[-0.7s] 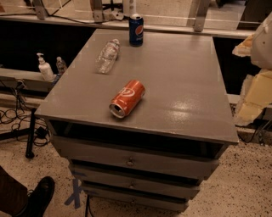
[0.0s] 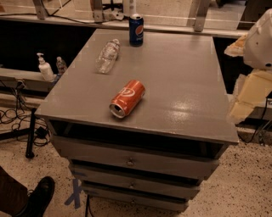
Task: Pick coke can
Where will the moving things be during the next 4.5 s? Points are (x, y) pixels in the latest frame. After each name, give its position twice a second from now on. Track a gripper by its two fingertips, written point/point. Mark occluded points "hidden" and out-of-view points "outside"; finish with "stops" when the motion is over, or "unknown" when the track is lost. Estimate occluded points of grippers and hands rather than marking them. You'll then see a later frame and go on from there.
red coke can: (127, 99) (127, 99) (127, 99) (127, 99) (127, 99) (127, 98) (126, 96) (126, 95) (128, 92) (131, 87)
robot gripper: (225, 52)/(232, 122) (184, 56)/(196, 117) (153, 56)/(165, 116) (136, 56)/(150, 115) (122, 60)/(139, 117) (114, 67)/(132, 119) (113, 75)/(127, 114) (111, 83)/(123, 110) (113, 84)/(123, 107) (116, 80)/(125, 102)

